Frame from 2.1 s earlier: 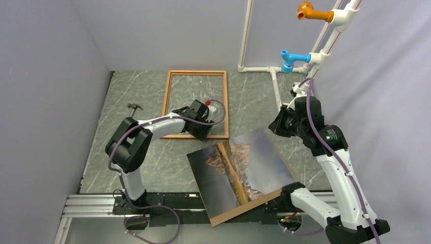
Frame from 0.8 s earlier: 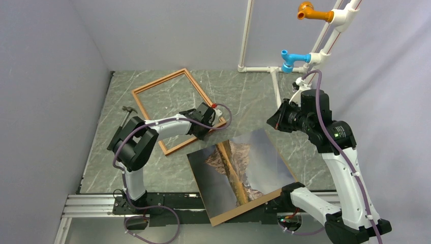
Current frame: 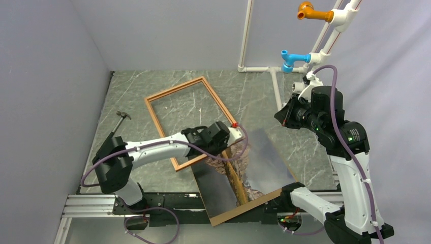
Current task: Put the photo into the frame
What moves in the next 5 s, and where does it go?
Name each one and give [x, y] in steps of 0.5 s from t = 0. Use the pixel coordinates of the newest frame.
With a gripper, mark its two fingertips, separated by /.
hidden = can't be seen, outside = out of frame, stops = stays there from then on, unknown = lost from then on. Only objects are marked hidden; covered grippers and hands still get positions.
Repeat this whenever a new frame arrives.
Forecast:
wooden picture frame: [192, 121] [198, 137] [198, 137] [200, 137] [207, 139] [212, 139] [221, 143] [224, 144] stops
clear plastic sheet: [272, 144] [273, 144] [269, 143] [263, 142] [252, 141] [243, 140] [239, 140] [236, 139] [231, 138] [226, 138] [223, 135]
robot's left gripper: [218, 150]/[218, 150] [208, 154]/[219, 168] [180, 151]/[196, 153] [161, 160]/[173, 158] [174, 153]/[175, 153] [177, 152]/[177, 152] [187, 155]/[187, 155] [182, 157]/[198, 154] [184, 126]/[202, 121] [177, 147]/[194, 142] [171, 156]/[183, 151]
robot's right gripper: [276, 115]/[276, 115] [280, 115]/[280, 115] [274, 120]/[274, 120] [271, 121]/[271, 121] [267, 120]/[267, 120] [261, 118]/[262, 118] [256, 120]/[256, 120] [253, 121]/[253, 121] [248, 120]/[248, 120] [239, 119]/[239, 119] [236, 108]/[236, 108]

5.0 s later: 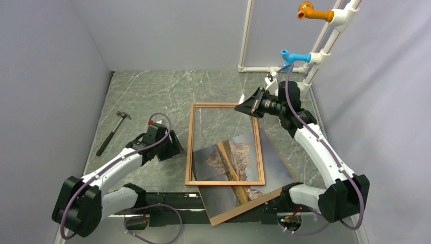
robot's left gripper: [172, 156]/[184, 151] [179, 153]/[187, 150] [183, 153]/[187, 151] [183, 153]/[186, 152] stops
robot's right gripper: [236, 108]/[236, 108] [236, 103]/[236, 104] [235, 104]/[235, 104] [239, 110]/[239, 111] [240, 115]/[240, 115] [240, 114]/[240, 114] [238, 117]/[238, 117] stops

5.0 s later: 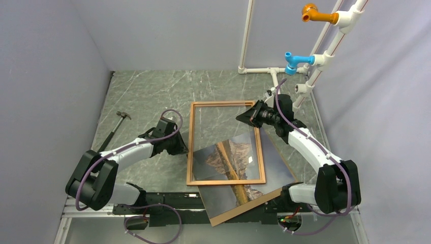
robot's right gripper: [236, 118]/[237, 118] [237, 117]/[237, 117] [236, 114]/[236, 114] [236, 114]/[236, 114] [235, 112]/[235, 112] [236, 116]/[237, 116] [240, 119]/[240, 119] [243, 124]/[244, 124] [240, 128]/[244, 130] [236, 131]/[248, 136] [235, 136]/[251, 140]

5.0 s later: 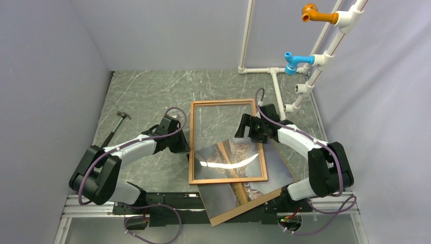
wooden picture frame: [226, 142] [226, 142] [226, 142] [226, 142] [226, 142] [221, 138] [212, 133] [208, 123] [203, 111] [200, 103] [201, 102]
clear plastic sheet: [226, 142] [226, 142] [226, 142] [226, 142] [226, 142] [221, 138] [212, 133] [208, 123] [203, 111] [200, 103] [201, 102]
robot's left gripper: [188, 150]/[190, 149] [188, 150]/[190, 149] [188, 150]/[190, 149] [182, 149]/[192, 146] [183, 136]/[196, 135] [182, 129]/[195, 130] [182, 131]/[195, 131] [182, 131]/[195, 131] [182, 131]/[195, 131] [182, 132]/[197, 132] [183, 136]/[198, 134]
robot's right gripper: [235, 136]/[251, 140] [236, 137]/[254, 138] [240, 136]/[258, 136] [245, 135]/[264, 136] [252, 149]/[266, 150] [255, 148]/[256, 149] [245, 142]/[246, 142] [233, 131]/[234, 131] [230, 118]/[231, 118] [229, 111]/[230, 111] [225, 112]/[239, 113]

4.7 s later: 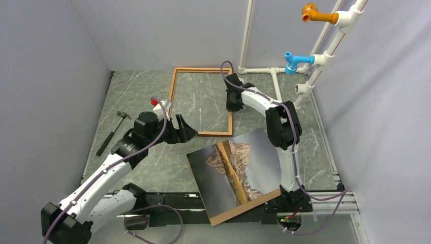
robot's left gripper: [183, 133]/[197, 132] [184, 139]/[199, 137] [179, 150]/[195, 148] [184, 157]/[192, 154] [190, 155]/[190, 155] [189, 149]/[189, 149] [188, 155]/[193, 152] [193, 154]/[195, 153] [193, 152]/[193, 152] [180, 132]/[180, 132] [175, 142]/[187, 138]
robot's right gripper: [230, 110]/[232, 111] [226, 115]/[243, 117] [237, 137]/[255, 139] [240, 143]/[258, 146] stops

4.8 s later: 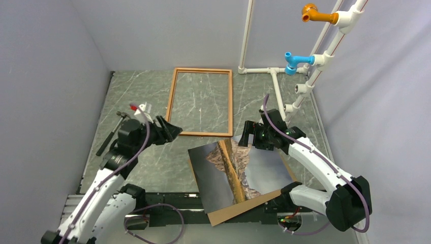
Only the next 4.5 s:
landscape photo with white back: [238, 169] [238, 169] [238, 169] [238, 169] [228, 153] [183, 121] [196, 124] [211, 138] stops
robot's left gripper: [171, 131]/[181, 129] [181, 152]/[191, 147] [190, 152]/[195, 147] [198, 149]/[199, 149] [195, 135]/[195, 135] [166, 119]/[166, 119] [204, 138]/[204, 138] [216, 135]/[228, 148] [192, 130]/[207, 135] [181, 141]/[195, 140]
robot's right gripper: [240, 144]/[257, 147] [241, 156]/[258, 159] [238, 158]/[254, 163] [238, 157]/[254, 163] [239, 154]/[256, 159] [238, 148]/[253, 152] [237, 145]/[253, 150] [245, 141]/[261, 146] [240, 152]/[255, 158] [241, 144]/[251, 152]

